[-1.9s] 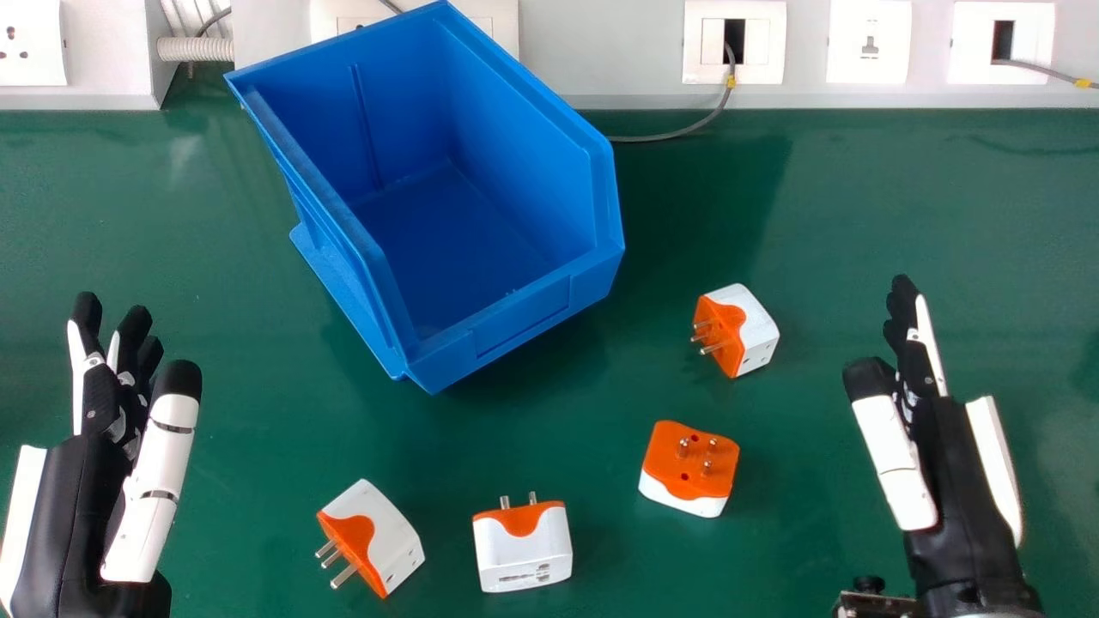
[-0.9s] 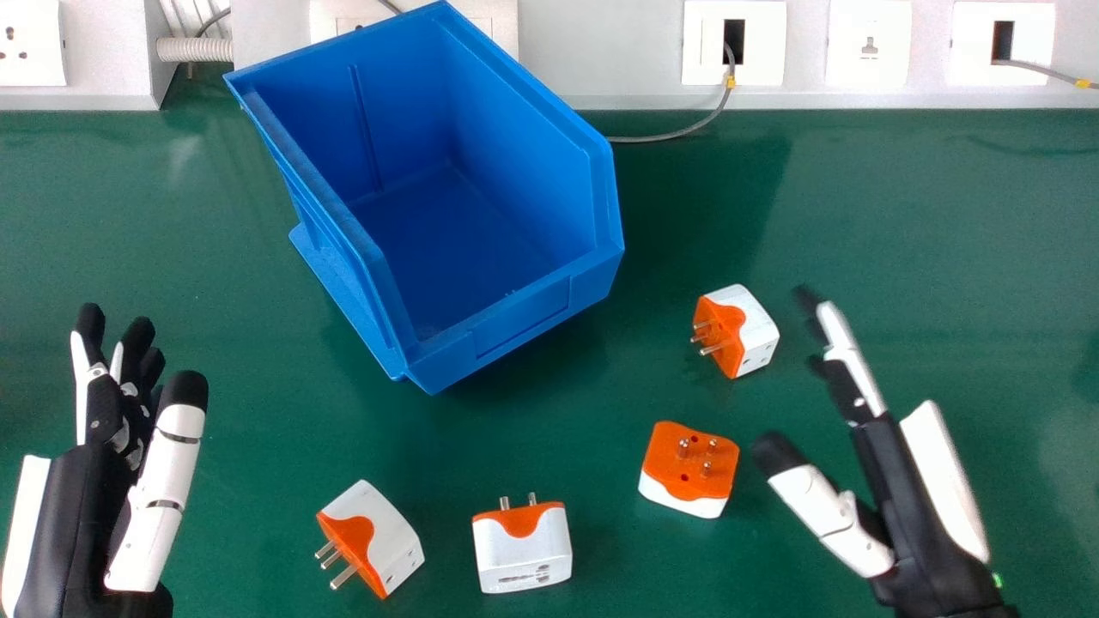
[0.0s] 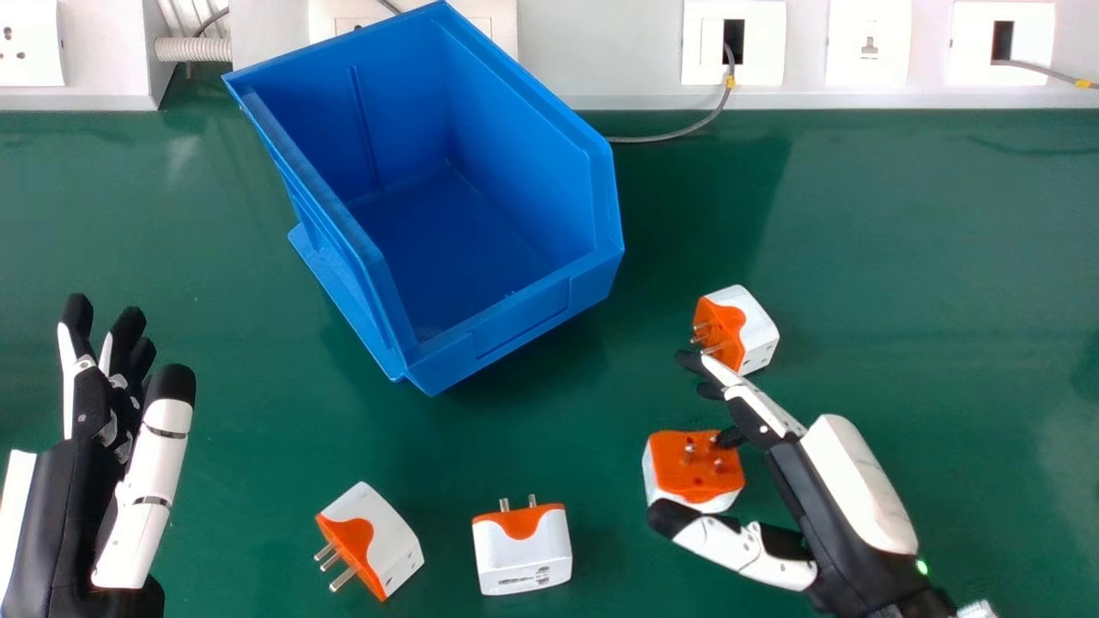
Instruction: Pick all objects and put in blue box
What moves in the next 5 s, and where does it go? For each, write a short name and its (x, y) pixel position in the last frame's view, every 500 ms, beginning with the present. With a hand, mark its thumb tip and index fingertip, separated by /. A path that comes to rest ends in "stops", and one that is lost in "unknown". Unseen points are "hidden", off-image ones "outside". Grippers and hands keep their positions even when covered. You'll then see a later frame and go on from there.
white and orange plug adapter: (692, 472) (718, 445) stops
right robot hand: (656, 512)/(682, 357) (656, 505)/(694, 343) (680, 501)/(714, 321) (681, 498)/(716, 322) (683, 494)/(717, 324) (690, 482)/(725, 304) (695, 488)/(728, 323) (687, 472)/(718, 343) (689, 479)/(718, 345) (689, 488)/(718, 352) (683, 498)/(716, 367)

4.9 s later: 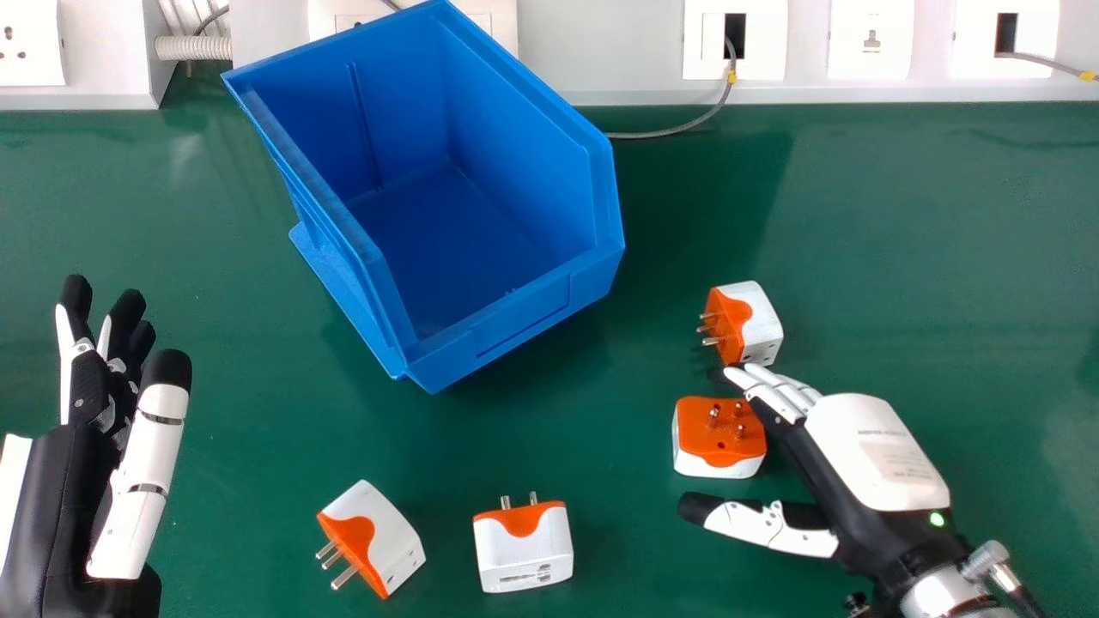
white and orange plug adapter: (720, 438) (716, 434) (714, 441) (724, 433) (724, 423) (710, 419) (711, 419) (707, 420) (704, 419) (705, 409) (713, 409)
white and orange plug adapter: (742, 326) (738, 319) (735, 314) (739, 310) (741, 300) (738, 287) stops
left robot hand: (172, 359)/(77, 283) (165, 360)/(67, 283) (163, 348)/(67, 268) (162, 340)/(68, 260) (162, 336)/(70, 256) (159, 336)/(70, 255) (158, 332)/(69, 251) (161, 335)/(71, 256) (159, 339)/(69, 258) (151, 341)/(62, 260) (146, 338)/(55, 258)
right robot hand: (685, 505)/(718, 373) (677, 470)/(711, 345) (670, 486)/(697, 347) (691, 492)/(706, 348) (713, 498)/(716, 351) (726, 506)/(720, 361) (724, 506)/(714, 364) (699, 500)/(693, 361) (685, 492)/(680, 356) (681, 472)/(676, 355) (685, 462)/(682, 357)

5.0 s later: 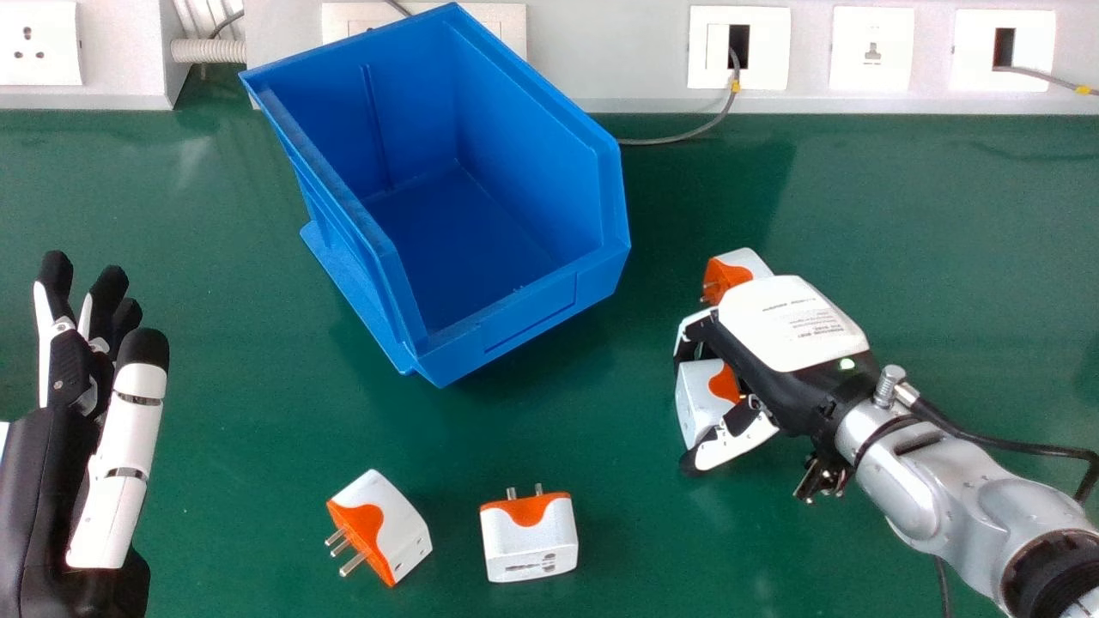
white and orange plug adapter: (713, 409) (711, 415) (677, 447) (593, 328) (482, 206) (462, 183) (466, 182) (483, 221) (449, 239) (419, 240) (419, 243)
left robot hand: (146, 338)/(55, 258) (151, 326)/(60, 247) (151, 325)/(60, 246) (154, 329)/(62, 250) (157, 339)/(65, 259) (159, 350)/(65, 272) (161, 361)/(65, 287) (164, 365)/(65, 292) (167, 351)/(66, 274) (171, 342)/(70, 263) (176, 343)/(79, 264)
right robot hand: (685, 462)/(682, 357) (687, 477)/(682, 366) (653, 519)/(640, 393) (567, 405)/(555, 268) (461, 288)/(444, 145) (453, 261)/(425, 125) (471, 255)/(431, 130) (466, 243)/(433, 113) (435, 219)/(413, 44) (446, 271)/(427, 62) (516, 439)/(499, 215)

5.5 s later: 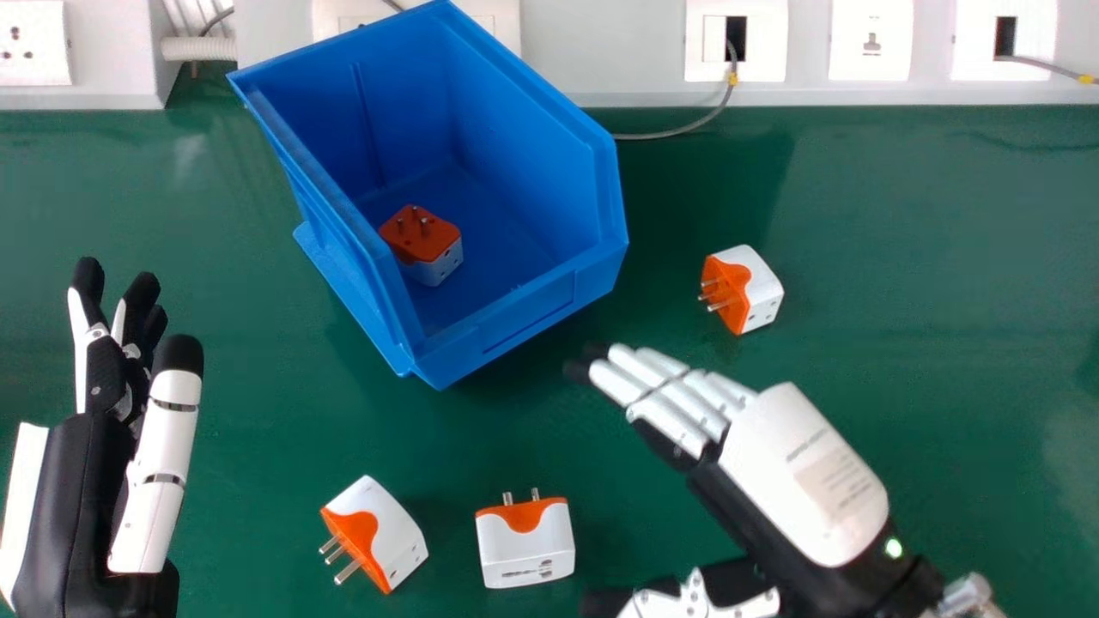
white and orange plug adapter: (522, 546) (522, 546) (522, 546) (522, 546) (522, 546) (522, 546) (519, 546) (526, 540) (549, 517) (595, 422) (568, 295)
left robot hand: (182, 343)/(88, 264) (175, 340)/(81, 260) (170, 337)/(76, 257) (170, 340)/(79, 262) (173, 340)/(83, 261) (173, 339)/(84, 260) (167, 332)/(77, 252) (154, 320)/(68, 241) stops
right robot hand: (587, 606)/(570, 369) (572, 615)/(530, 432) (555, 616)/(495, 477) (535, 616)/(489, 479) (522, 616)/(479, 470) (515, 614)/(477, 471) (510, 612)/(463, 471) (513, 604)/(474, 485) (531, 582)/(509, 478) (564, 486)/(554, 382) (531, 359)/(524, 252)

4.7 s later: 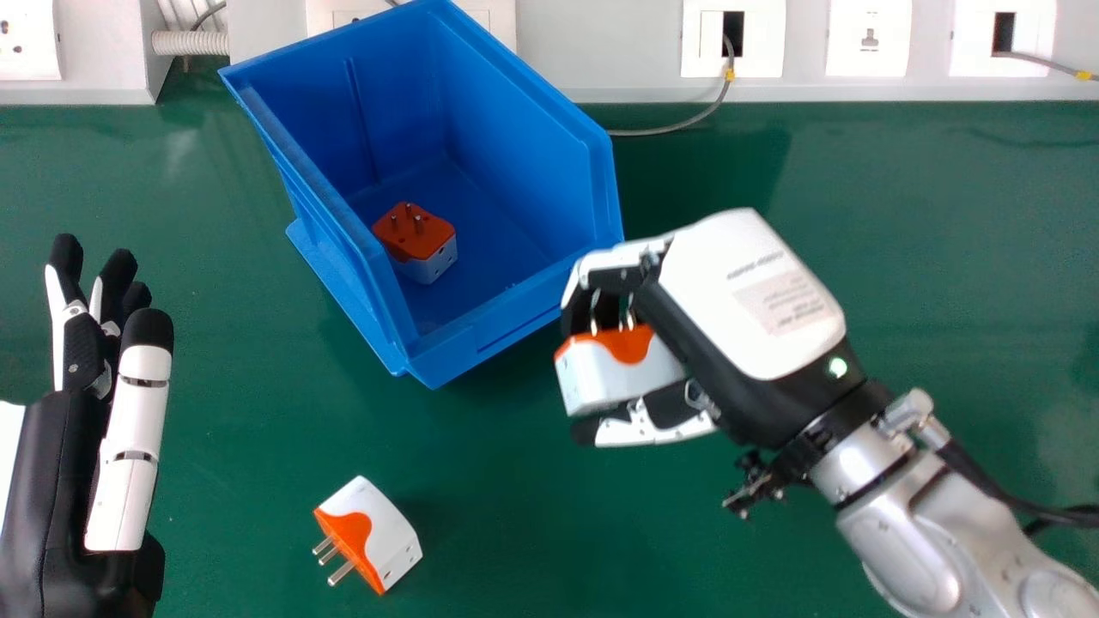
white and orange plug adapter: (419, 245) (419, 245) (419, 245) (419, 245) (419, 245) (411, 242) (398, 235) (385, 229) stops
white and orange plug adapter: (618, 367) (534, 246) (463, 151) (445, 157) (438, 163) (437, 184) (436, 216) (435, 248) (434, 261) stops
left robot hand: (151, 318)/(65, 242) (150, 319)/(63, 242) (149, 324)/(61, 245) (147, 338)/(54, 260) (146, 344)/(50, 270) (150, 339)/(55, 265) (156, 328)/(64, 251) (162, 317)/(74, 237) stops
right robot hand: (579, 431)/(574, 326) (500, 311)/(491, 202) (437, 215)/(422, 105) (439, 218)/(413, 113) (441, 222)/(409, 120) (443, 233)/(414, 98) (445, 249)/(422, 59) (447, 265)/(431, 19) (519, 332)/(527, 92) (597, 363)/(631, 165) (648, 346)/(700, 189)

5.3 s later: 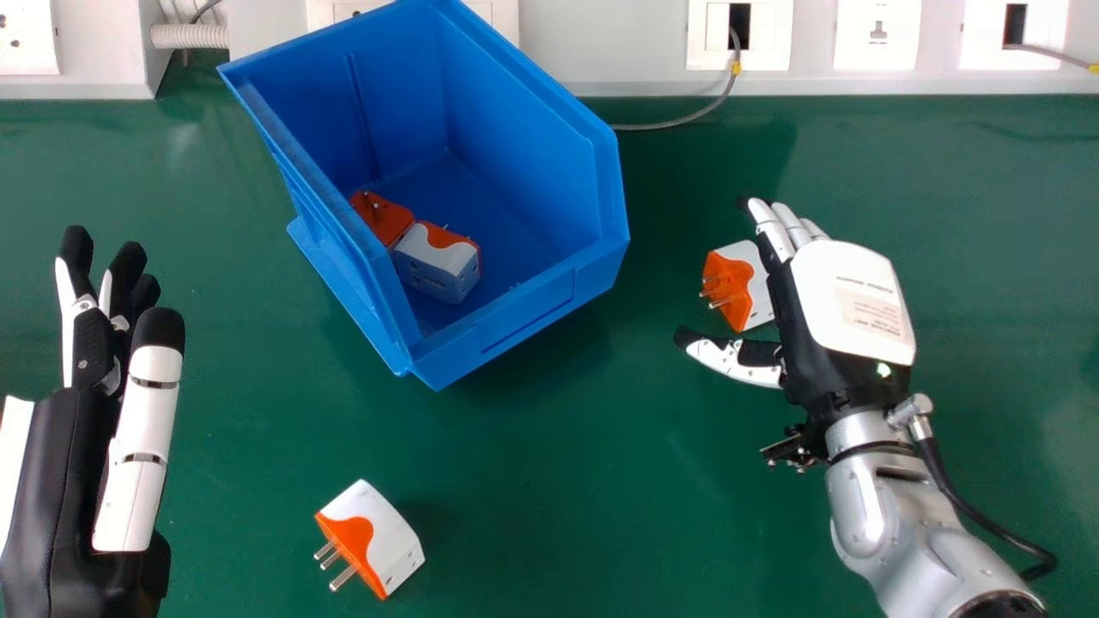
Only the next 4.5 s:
white and orange plug adapter: (738, 287) (744, 285) (744, 285) (739, 285) (737, 286) (734, 289) (731, 291) (727, 296) (721, 295) (704, 273)
left robot hand: (161, 316)/(76, 233) (149, 318)/(65, 237) (138, 322)/(60, 244) (134, 320)/(53, 243) (127, 326)/(42, 246) (118, 329)/(33, 250) stops
right robot hand: (678, 336)/(742, 203) (678, 330)/(742, 211) (698, 314)/(769, 201) (704, 342)/(766, 235) (703, 349)/(761, 245) (700, 342)/(757, 250) (696, 335)/(751, 255) (699, 343)/(746, 259) (698, 348)/(738, 257) (680, 328)/(721, 235)

